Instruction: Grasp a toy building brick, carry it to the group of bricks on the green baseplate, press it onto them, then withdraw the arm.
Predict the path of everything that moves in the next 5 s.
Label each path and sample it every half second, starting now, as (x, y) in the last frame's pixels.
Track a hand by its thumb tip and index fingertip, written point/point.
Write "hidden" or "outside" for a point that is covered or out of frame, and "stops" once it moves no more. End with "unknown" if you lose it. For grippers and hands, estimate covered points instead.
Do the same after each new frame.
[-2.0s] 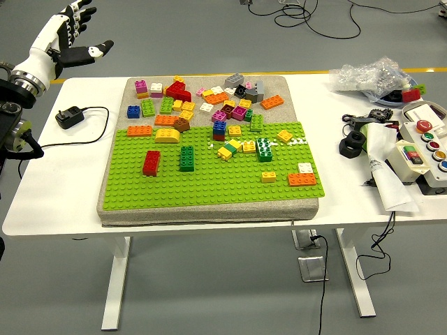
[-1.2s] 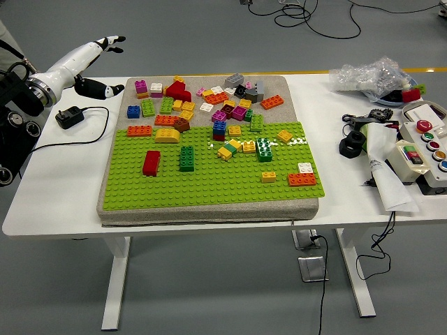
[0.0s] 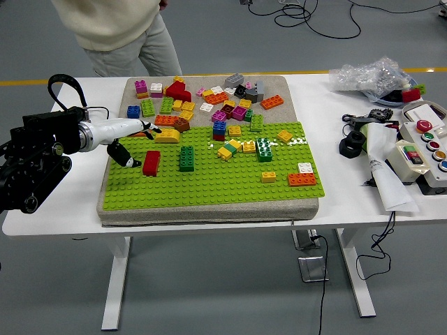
white and black robot hand: (141, 164)/(161, 131) (145, 169)/(168, 130) (148, 172)/(170, 135) (145, 175)/(164, 139) (147, 174)/(166, 138) (147, 176)/(164, 140) (147, 177)/(163, 141) (149, 174)/(163, 143) (152, 173)/(162, 146) (147, 174)/(156, 152) (147, 182)/(158, 160)
human hand with bracelet on the left: outside outside (118, 47)/(114, 52) (129, 57)/(124, 61) (133, 51)/(129, 56) (137, 53)/(129, 59) (135, 60)/(130, 65) stops
human hand with watch on the right: (160, 5)/(161, 10) (230, 17)/(232, 23) (223, 25)/(227, 31) (224, 24)/(228, 31) (212, 22)/(213, 28) stops

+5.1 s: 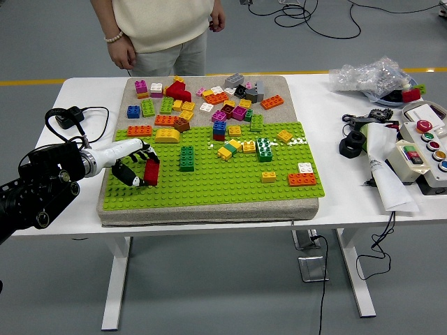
red rectangular brick: (152, 172) (158, 176) (162, 179) (161, 180) stops
white and black robot hand: (147, 184)/(159, 162) (154, 187)/(164, 166) (158, 190)/(169, 168) (158, 190)/(168, 169) (157, 192)/(168, 170) (156, 193)/(168, 166) (155, 193)/(167, 156) (156, 188)/(168, 143) (158, 184)/(164, 144) (161, 195)/(154, 172) (165, 199)/(158, 176)
human hand with bracelet on the left: (135, 63)/(131, 68) (135, 63)/(131, 68) (135, 63)/(131, 68) (135, 63)/(131, 68) (126, 66)/(122, 73) (126, 91)/(118, 103) (131, 114)/(119, 131) (125, 121)/(116, 134) (119, 131)/(110, 139) stops
human hand with watch on the right: (211, 25)/(214, 31) (211, 25)/(213, 31) (210, 25)/(213, 31) (210, 25)/(213, 31) (225, 28)/(227, 34) (251, 43)/(255, 50) (265, 50)/(270, 58) (251, 38)/(253, 44) (229, 33)/(231, 38) (220, 35)/(223, 40) (223, 36)/(226, 42)

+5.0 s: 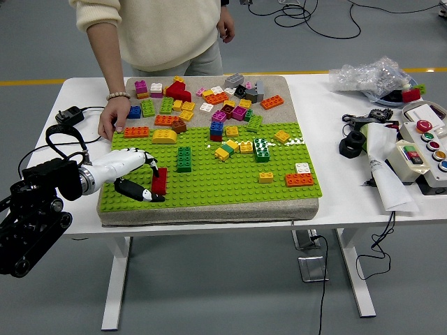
dark green rectangular brick: (184, 160) (184, 160) (184, 160) (185, 160) (185, 161) (186, 160) (186, 160) (186, 160) (186, 160) (185, 159) (175, 155)
white and black robot hand: (165, 199)/(158, 176) (167, 198)/(159, 176) (168, 200)/(160, 180) (166, 200)/(157, 179) (167, 201)/(158, 180) (170, 195)/(161, 174) (171, 181)/(163, 158) (172, 158)/(168, 128) (171, 158)/(180, 112) (166, 162)/(181, 113) (160, 162)/(174, 115)
human hand with bracelet on the left: (119, 131)/(111, 140) (119, 131)/(111, 140) (119, 131)/(111, 140) (119, 131)/(111, 140) (120, 132)/(112, 140) (120, 131)/(112, 140) (120, 129)/(111, 139) (121, 127)/(112, 138) (136, 123)/(127, 135) (194, 106)/(187, 128) (201, 119)/(185, 146)

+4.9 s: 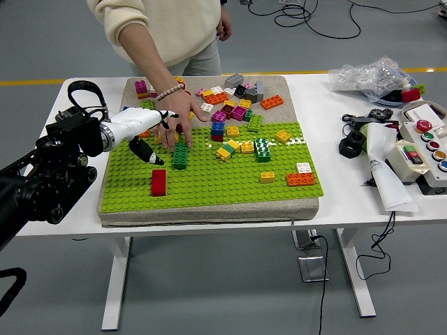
dark green rectangular brick: (180, 156) (153, 152) (146, 155) stops
white and black robot hand: (163, 163)/(178, 116) (146, 158)/(159, 111) (135, 161)/(149, 119) (136, 152)/(150, 118) (138, 147)/(152, 120) (138, 154)/(154, 123) (139, 162)/(156, 125) (141, 165)/(157, 130) (140, 168)/(154, 132) stops
human hand with bracelet on the left: (206, 120)/(190, 147) (180, 114)/(163, 144) (174, 119)/(156, 147) (173, 68)/(169, 91) (193, 22)/(196, 38) (210, 8)/(212, 15) outside outside (220, 19)/(226, 23) (211, 34)/(214, 40) (177, 12)/(181, 15)
human hand with watch on the right: (220, 34)/(222, 40) (220, 35)/(222, 41) (219, 34)/(221, 40) (218, 35)/(219, 40) (213, 33)/(215, 40) outside outside (75, 2)/(71, 1) (25, 5)/(24, 7) (22, 14)/(26, 22) (44, 24)/(49, 35)

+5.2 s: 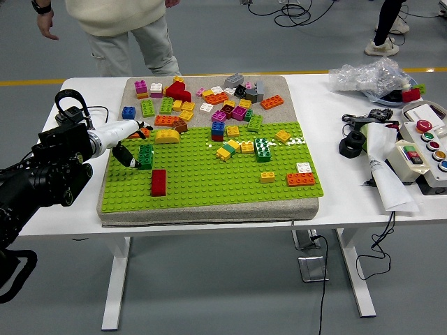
white and black robot hand: (140, 165)/(152, 129) (136, 167)/(148, 130) (140, 171)/(152, 135) (144, 177)/(156, 142) (143, 174)/(156, 140) (145, 173)/(157, 140) (146, 171)/(155, 141) (146, 168)/(153, 147) (147, 160)/(152, 144) (146, 166)/(155, 145) (145, 168)/(157, 137)
human hand with bracelet on the left: (166, 5)/(170, 7) outside outside outside (91, 13)/(89, 17) (113, 19)/(112, 23) (150, 35)/(147, 39) (169, 33)/(167, 37) (172, 36)/(170, 40) (172, 38)/(169, 42) (172, 39)/(169, 44)
human hand with watch on the right: (51, 28)/(57, 39) outside (127, 31)/(125, 36) (127, 38)/(121, 42) (149, 45)/(145, 51) (208, 34)/(213, 41) (242, 63)/(249, 77) (253, 94)/(267, 116) (253, 103)/(267, 124) stops

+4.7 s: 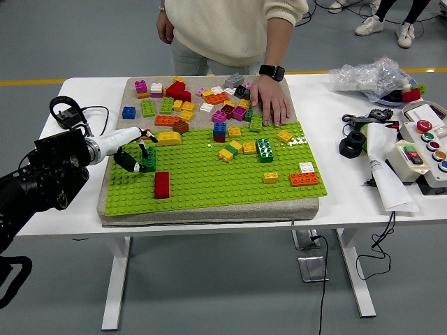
white and black robot hand: (146, 168)/(157, 141) (144, 167)/(157, 134) (143, 167)/(156, 134) (144, 168)/(157, 135) (144, 169)/(157, 133) (147, 168)/(159, 131) (154, 169)/(168, 131) (159, 165)/(174, 126) (160, 158)/(174, 117) (163, 154)/(176, 112) (162, 153)/(175, 111)
human hand with bracelet on the left: (172, 39)/(169, 43) (171, 40)/(169, 44) (171, 40)/(169, 45) (171, 40)/(169, 45) (171, 41)/(169, 45) (171, 41)/(169, 46) (169, 42)/(167, 47) (162, 43)/(160, 48) (130, 66)/(126, 74) (134, 142)/(125, 154) (152, 140)/(134, 165)

